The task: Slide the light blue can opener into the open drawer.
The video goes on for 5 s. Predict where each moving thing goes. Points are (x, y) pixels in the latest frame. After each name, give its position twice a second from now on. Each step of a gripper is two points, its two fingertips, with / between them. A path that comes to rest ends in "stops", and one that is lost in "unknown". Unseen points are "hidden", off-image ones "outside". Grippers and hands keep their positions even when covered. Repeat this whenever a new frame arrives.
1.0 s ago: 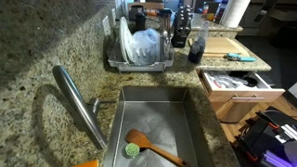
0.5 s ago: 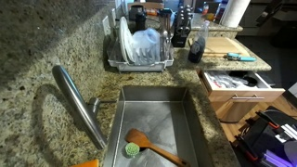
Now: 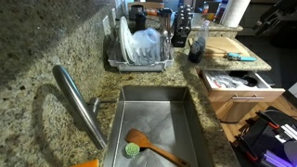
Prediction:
black robot gripper: (252, 29)/(257, 35) (254, 27)/(261, 34) (256, 25)/(265, 32) (254, 33)/(265, 40) (255, 37)/(267, 45) (253, 43)/(265, 50) (252, 49)/(264, 56) (251, 54)/(262, 61) (250, 57)/(261, 64) (250, 59)/(260, 66) (249, 59)/(259, 66)

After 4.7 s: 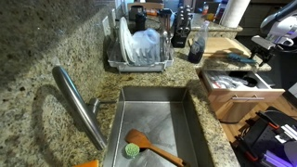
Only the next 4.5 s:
light blue can opener: (240, 58) (240, 58) (239, 58) (239, 58) (239, 58) (238, 59) (238, 62) (242, 74) (244, 82) (242, 83)
black robot gripper: (250, 59)/(260, 66) (248, 59)/(259, 66) (248, 58)/(258, 65) (248, 56)/(258, 63) (248, 57)/(255, 62) (248, 58)/(252, 62) (248, 62)/(251, 64) (252, 67)/(255, 68) (253, 66)/(260, 68) (251, 63)/(260, 66)

